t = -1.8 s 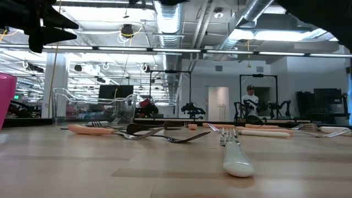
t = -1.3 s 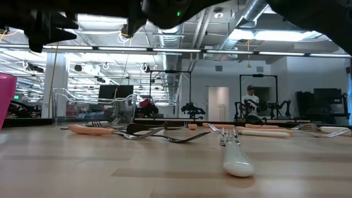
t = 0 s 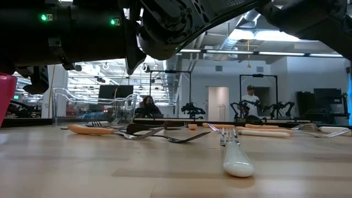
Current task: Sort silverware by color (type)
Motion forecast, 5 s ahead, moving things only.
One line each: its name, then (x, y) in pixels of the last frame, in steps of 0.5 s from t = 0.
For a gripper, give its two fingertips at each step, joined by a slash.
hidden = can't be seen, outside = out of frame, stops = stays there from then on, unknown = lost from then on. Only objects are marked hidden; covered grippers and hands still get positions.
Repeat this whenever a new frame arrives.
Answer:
robot's right gripper: outside outside outside outside outside (109, 22)/(114, 28) (190, 70)/(190, 72) (196, 67)/(194, 71) (239, 89)/(221, 90) (228, 67)/(196, 68) (230, 99)/(193, 94)

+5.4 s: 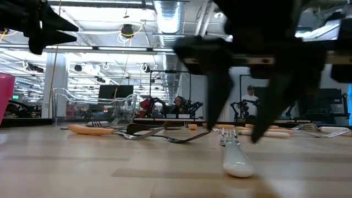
white-handled fork: (235, 155) (236, 155) (225, 155) (213, 149) (173, 146) (173, 146) (173, 146) (173, 146) (165, 127) (145, 82) (124, 36)
robot's right gripper: (252, 140)/(209, 129) (260, 154)/(220, 143) (243, 151)/(224, 146) (237, 149)/(229, 147) (194, 108)/(191, 108) (194, 98)/(180, 101) (223, 122)/(202, 122) (239, 151)/(219, 147) (232, 153)/(229, 152) (199, 121)/(198, 121) (118, 34)/(118, 34)

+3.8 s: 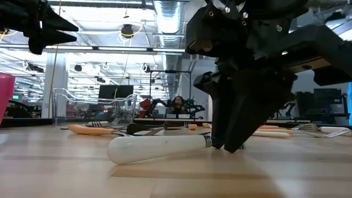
white-handled fork: (173, 146) (153, 100) (132, 54) (112, 8) (114, 25) (116, 43) (118, 54) (118, 58) (116, 71) (110, 79) (110, 84)
robot's right gripper: (235, 153)/(221, 150) (226, 149)/(225, 149) (143, 60)/(142, 61) (101, 5)/(101, 5) outside (117, 39)/(117, 39) (123, 67)/(124, 67) (119, 63)/(119, 63) (120, 73)/(120, 73) (113, 79)/(113, 79) (112, 89)/(112, 90)

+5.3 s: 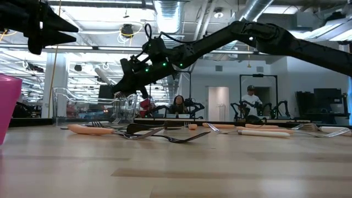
white-handled fork: (109, 84) (101, 112) (97, 119) (94, 122) stops
dark metal fork: (153, 127) (153, 127) (153, 127) (153, 127) (153, 127) (153, 127) (153, 127) (153, 127) (152, 119) (145, 89) (149, 38)
robot's right gripper: (112, 90)/(112, 90) (112, 90)/(114, 92) (114, 70)/(116, 73) (155, 30)/(157, 33) (171, 59)/(168, 62) (159, 110)/(150, 108) (159, 135)/(152, 132) (151, 134)/(151, 134) (150, 130)/(150, 130) (145, 96)/(145, 96) (126, 25)/(126, 25)

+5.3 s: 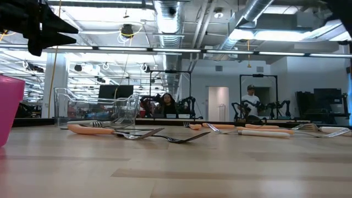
dark metal fork: (168, 6) hidden hidden (240, 21) (205, 36) (137, 28) (84, 16) hidden hidden hidden hidden
robot's right gripper: outside outside outside (230, 18)/(230, 18) (203, 26)/(203, 27) (137, 3)/(137, 4) outside outside outside outside outside

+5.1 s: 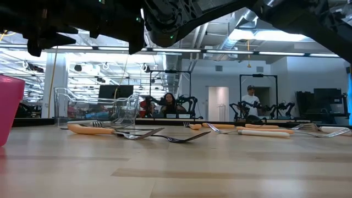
robot's right gripper: outside outside outside outside outside outside outside outside outside outside (67, 62)/(75, 74)

